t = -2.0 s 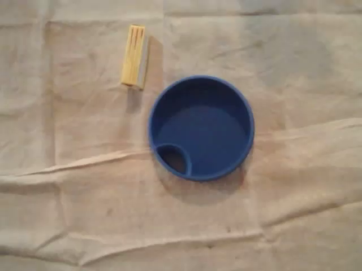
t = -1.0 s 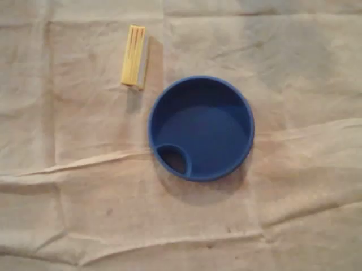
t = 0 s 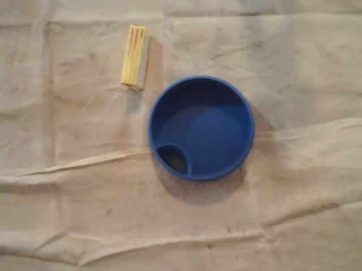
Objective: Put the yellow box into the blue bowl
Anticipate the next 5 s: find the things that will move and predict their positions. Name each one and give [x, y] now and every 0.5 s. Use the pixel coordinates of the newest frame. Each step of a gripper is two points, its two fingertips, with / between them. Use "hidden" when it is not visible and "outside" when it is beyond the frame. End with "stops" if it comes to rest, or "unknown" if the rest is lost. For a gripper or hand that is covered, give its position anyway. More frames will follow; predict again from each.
black robot gripper: outside [227, 6]/[232, 7] outside outside outside [115, 36]/[148, 45] [114, 34]/[148, 42] [113, 30]/[146, 36] [113, 28]/[146, 34] [114, 28]/[147, 33] [114, 28]/[156, 34]

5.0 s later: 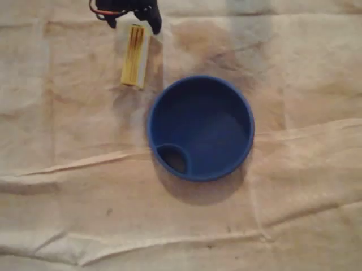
yellow box: [135, 57] [135, 57] [135, 57] [131, 56] [142, 68] [153, 81] [182, 98] [184, 109] [186, 115] [201, 108] [208, 105]
black robot gripper: [114, 28]/[156, 34] [118, 35]/[159, 40] [122, 41]/[154, 45] [123, 41]/[140, 43] [140, 49]/[156, 54] [158, 58]/[172, 66] [191, 72]/[206, 84] [194, 86]/[208, 99] [194, 89]/[217, 106] [193, 89]/[213, 104] [194, 83]/[203, 92]

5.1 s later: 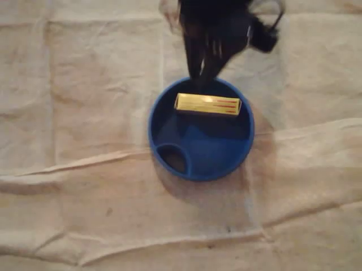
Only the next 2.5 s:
black robot gripper: [194, 81]/[201, 88] [206, 13]/[210, 16] outside outside outside outside

